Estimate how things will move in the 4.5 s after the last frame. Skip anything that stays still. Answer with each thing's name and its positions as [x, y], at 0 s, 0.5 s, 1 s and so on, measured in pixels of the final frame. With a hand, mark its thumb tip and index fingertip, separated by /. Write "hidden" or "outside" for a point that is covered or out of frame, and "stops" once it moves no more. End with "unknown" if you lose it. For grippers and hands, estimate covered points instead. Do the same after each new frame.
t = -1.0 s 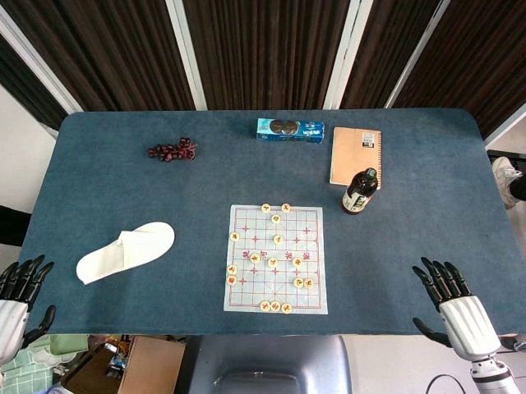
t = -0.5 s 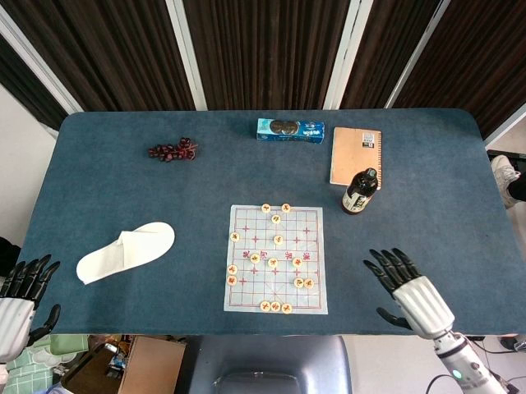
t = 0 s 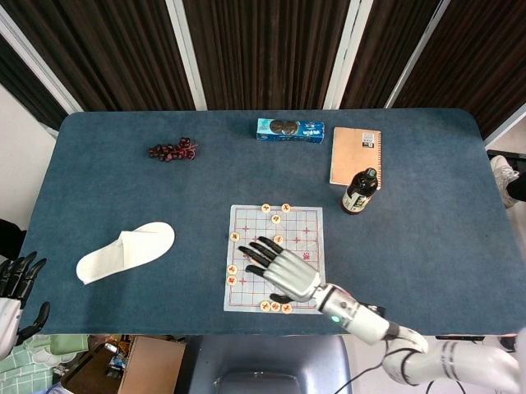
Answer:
round wooden chess piece with red character: [232, 280] [232, 280] [232, 280] [232, 280] [233, 282] [237, 267] [253, 254] stops
left robot hand: [47, 302]/[45, 259] [41, 307]/[39, 262] [33, 315]/[31, 270] [30, 317]/[28, 273] [28, 318]/[26, 273] [33, 314]/[31, 270] [37, 309]/[34, 265] [32, 316]/[30, 272] [40, 310]/[38, 266] [42, 306]/[39, 264]
right robot hand: [271, 296]/[247, 268] [230, 291]/[214, 272] [238, 285]/[223, 270] [237, 286]/[224, 272] [236, 288]/[224, 274] [240, 273]/[229, 258] [256, 260]/[246, 245] [257, 262]/[246, 246] [258, 263]/[242, 240] [388, 291]/[387, 242]

